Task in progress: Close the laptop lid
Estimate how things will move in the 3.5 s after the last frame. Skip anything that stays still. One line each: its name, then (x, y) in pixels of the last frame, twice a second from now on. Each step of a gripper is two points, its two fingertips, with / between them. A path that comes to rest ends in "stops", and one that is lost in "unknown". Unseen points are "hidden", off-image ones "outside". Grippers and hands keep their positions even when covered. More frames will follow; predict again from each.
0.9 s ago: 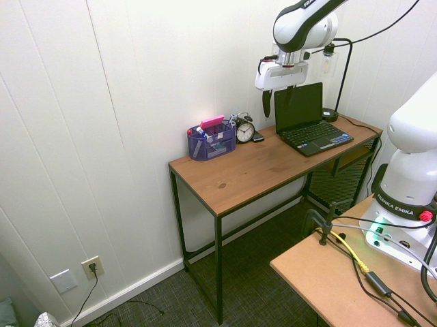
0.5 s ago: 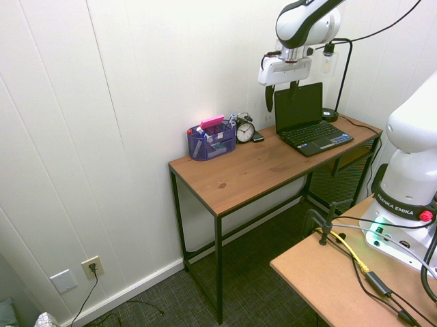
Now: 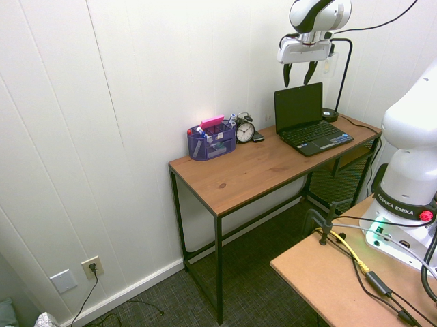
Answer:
black laptop: (309, 122) (309, 122) (309, 122) (309, 122) (310, 122) (311, 124) (314, 130) (316, 136)
robot gripper: (287, 87)/(305, 84) (289, 81)/(307, 81) (289, 82)/(301, 82) (291, 84)/(300, 84) (295, 87)/(300, 87) (300, 92)/(303, 92) (309, 108)/(312, 108) (316, 121)/(319, 121)

